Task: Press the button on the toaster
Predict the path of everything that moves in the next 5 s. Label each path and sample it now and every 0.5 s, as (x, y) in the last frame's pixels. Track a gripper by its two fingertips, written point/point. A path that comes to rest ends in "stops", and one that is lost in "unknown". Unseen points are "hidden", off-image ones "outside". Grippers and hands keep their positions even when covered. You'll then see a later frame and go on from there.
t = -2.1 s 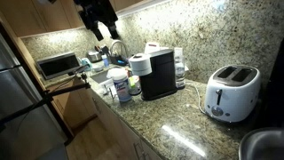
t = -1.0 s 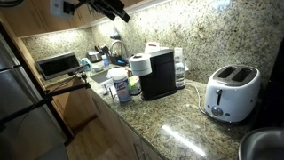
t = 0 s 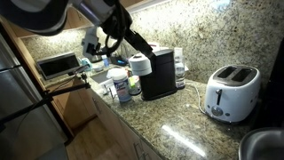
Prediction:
gripper: (155, 58)/(144, 50) (169, 74)/(158, 63) (159, 69)/(149, 57) (165, 74)/(155, 60) (168, 69)/(158, 55) (166, 71)/(160, 58) (177, 91)/(174, 75) (184, 108)/(184, 91) (192, 119)/(194, 100) (193, 129)/(197, 112) (198, 122)/(199, 116)

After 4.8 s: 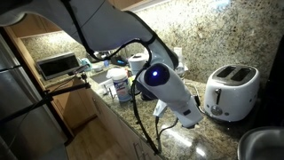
gripper: (196, 125)/(198, 114) (198, 118)/(198, 118) (201, 118)/(201, 117) (201, 119)/(201, 119) (203, 115)/(203, 115) (206, 112)/(206, 112) (209, 110)/(209, 110) (211, 115)/(211, 115) (210, 120)/(210, 119) (212, 113)/(212, 112) (212, 115)/(212, 114)

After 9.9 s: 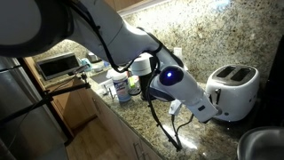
gripper: (212, 115)/(212, 115) (212, 116)/(212, 116) (213, 116)/(213, 116) (213, 114)/(213, 114) (214, 114)/(214, 114) (216, 115)/(216, 114) (215, 114)/(215, 114) (214, 113)/(214, 112) (214, 112)/(214, 112) (211, 123)/(211, 122) (200, 111)/(200, 111)

